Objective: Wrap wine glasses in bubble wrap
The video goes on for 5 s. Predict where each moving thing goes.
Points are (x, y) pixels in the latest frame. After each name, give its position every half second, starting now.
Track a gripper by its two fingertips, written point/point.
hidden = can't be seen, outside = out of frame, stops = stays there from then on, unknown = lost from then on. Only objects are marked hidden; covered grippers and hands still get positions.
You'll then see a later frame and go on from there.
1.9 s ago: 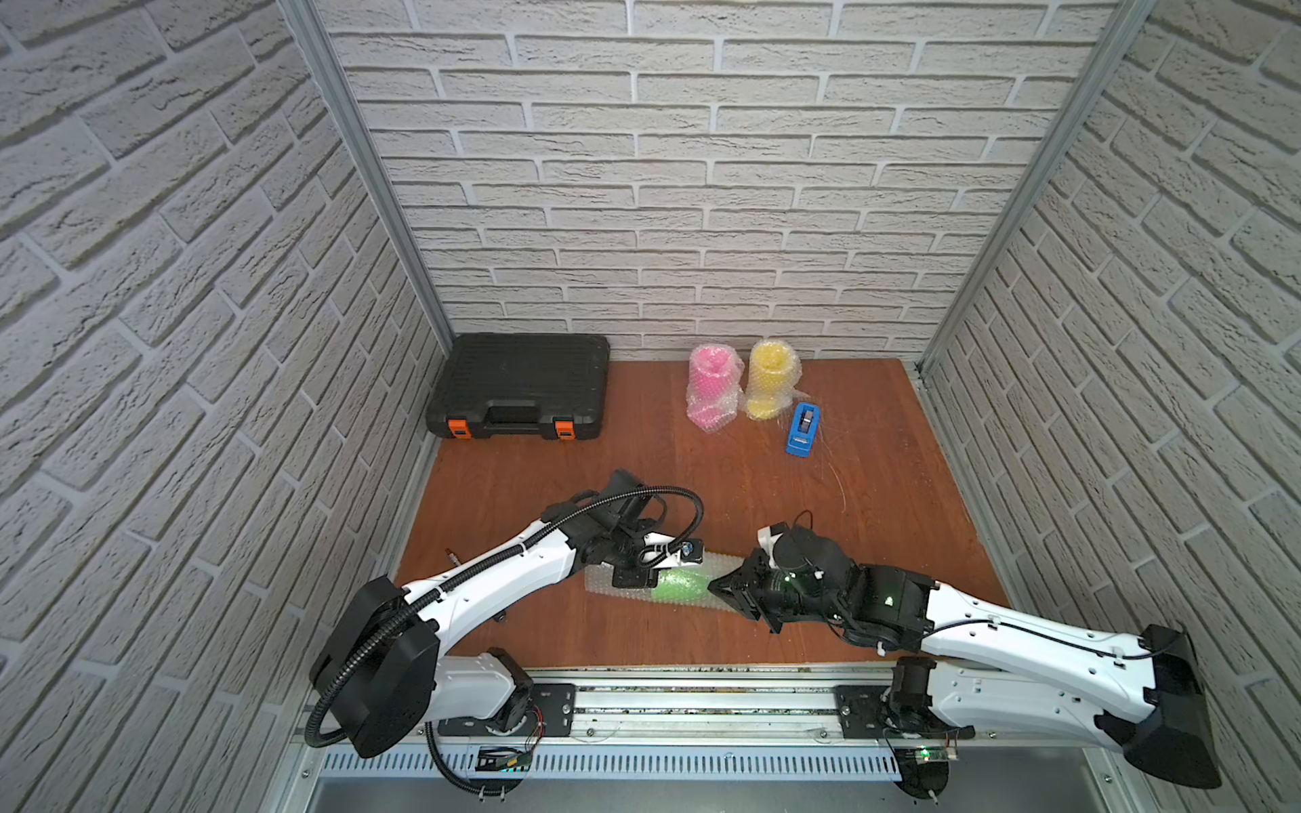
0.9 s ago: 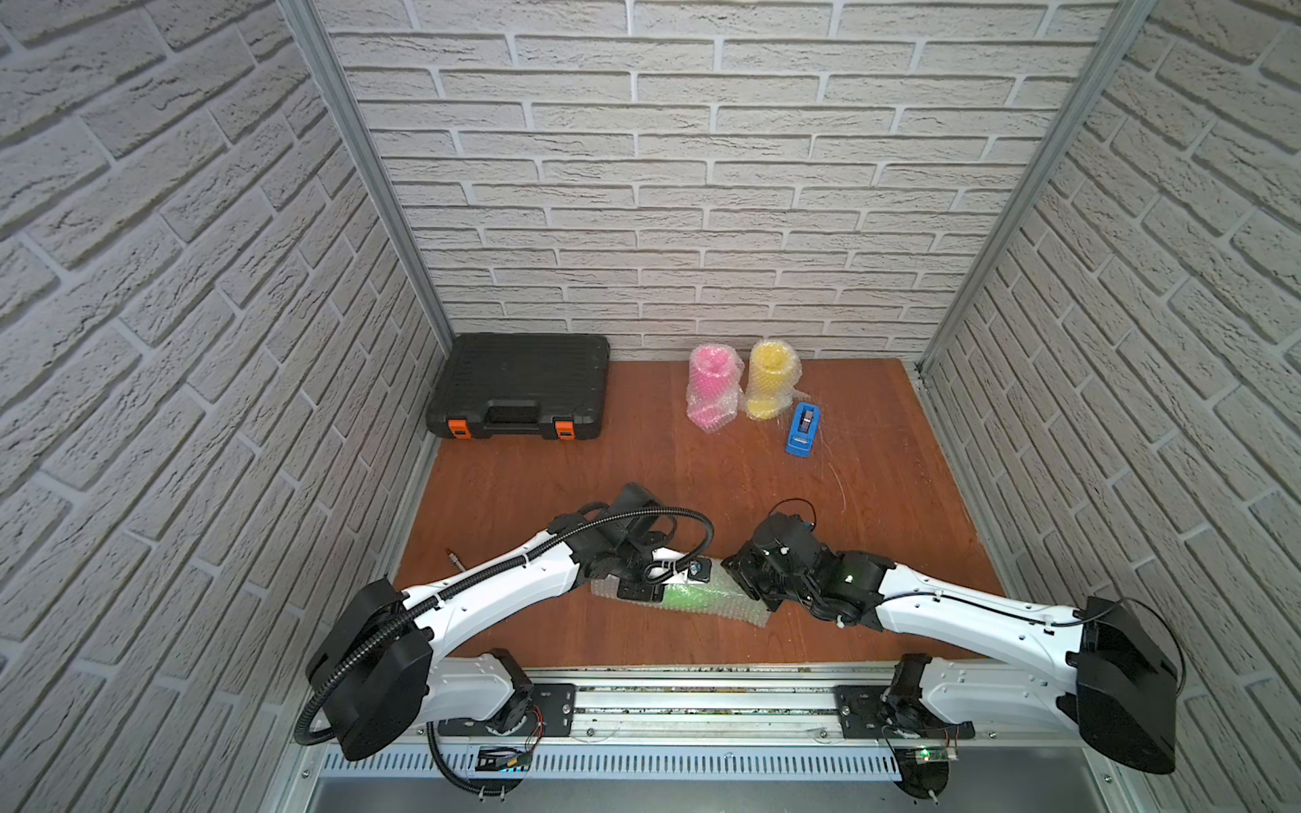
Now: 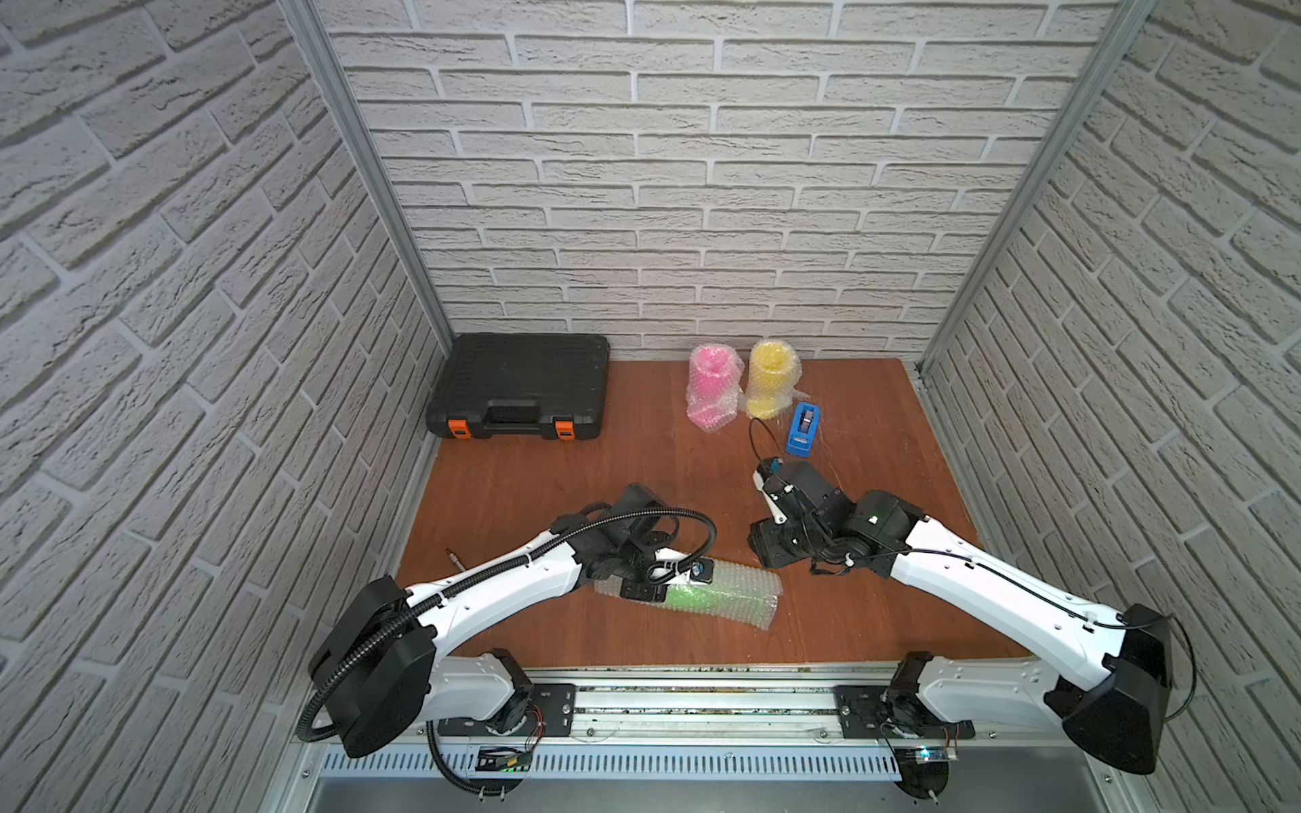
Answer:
green glass in bubble wrap: (693, 591) (691, 591) (687, 593) (677, 575) (667, 572) (666, 594) (669, 598) (657, 592) (660, 584) (667, 575) (668, 569)
robot's left gripper: (677, 579)/(677, 579) (675, 581)/(675, 581) (676, 580)/(676, 580) (640, 520)/(645, 555) (594, 546)/(607, 619) (575, 532)/(594, 599) (604, 560)/(609, 588) (620, 564)/(620, 565) (650, 550)/(650, 551) (658, 565)/(658, 566) (677, 546)/(678, 550)
robot's right gripper: (750, 542)/(779, 533) (740, 607)/(746, 572) (730, 596)/(730, 595) (725, 581)/(725, 580) (726, 580)/(725, 578) (734, 602)/(734, 600) (737, 604)/(736, 602) (691, 601)/(691, 600) (667, 593)/(667, 592) (677, 583)/(677, 581) (679, 577)/(679, 576)

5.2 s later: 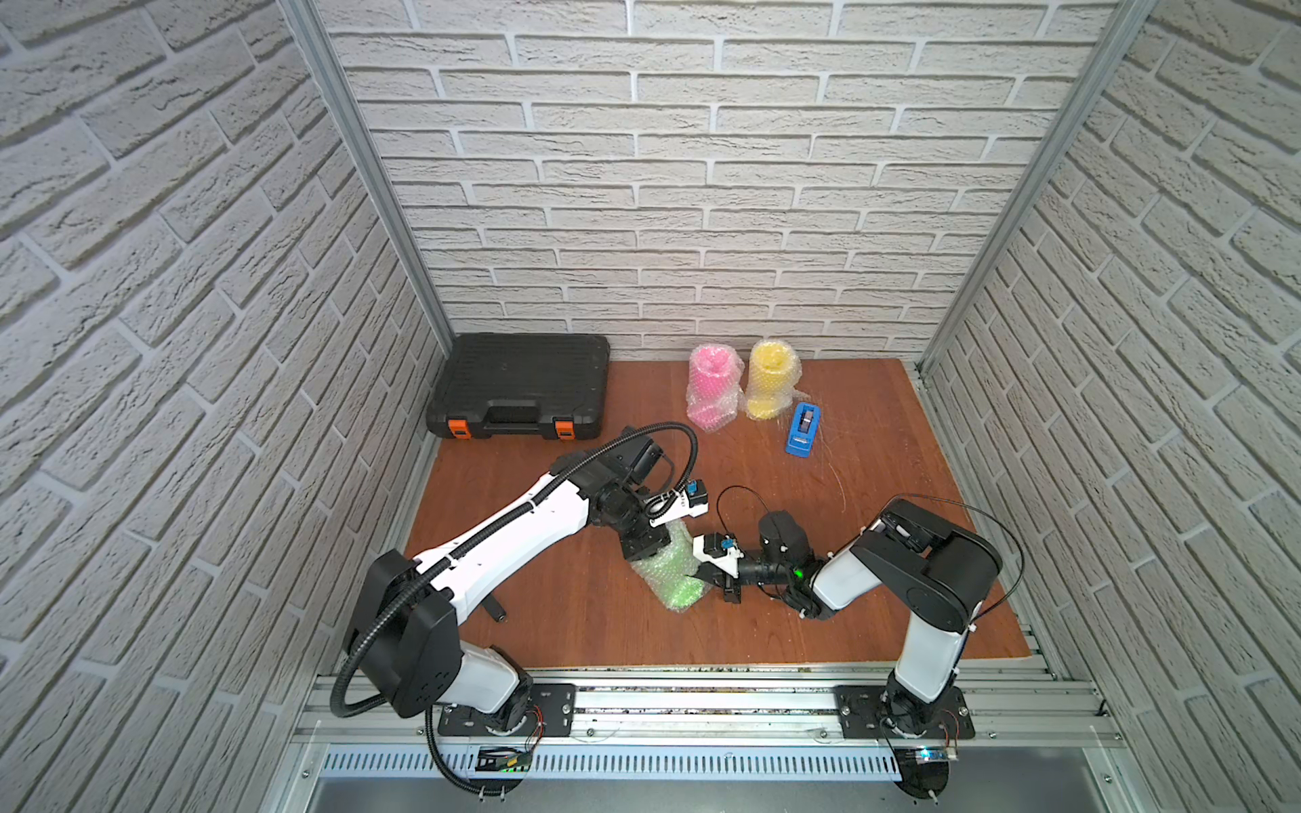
green glass in bubble wrap: (669, 567) (665, 557) (667, 557) (667, 555) (667, 551) (665, 537) (659, 494) (648, 463) stops
robot's left gripper: (664, 536)/(668, 553) (653, 498)/(664, 523) (665, 542)/(665, 543) (675, 539)/(679, 546) (639, 486)/(656, 500) (630, 534)/(644, 539) (626, 477)/(628, 478) (616, 440)/(635, 449) (571, 395)/(616, 412) (509, 518)/(557, 518) (517, 475)/(562, 480)
robot's right gripper: (679, 573)/(680, 572) (679, 571)/(679, 570) (678, 571)/(678, 570) (680, 569)/(680, 568) (680, 569)/(680, 568) (679, 569)/(679, 568) (693, 563)/(702, 525) (703, 535)/(720, 501) (746, 482)/(775, 458) (801, 480)/(847, 469) (815, 480)/(862, 475)

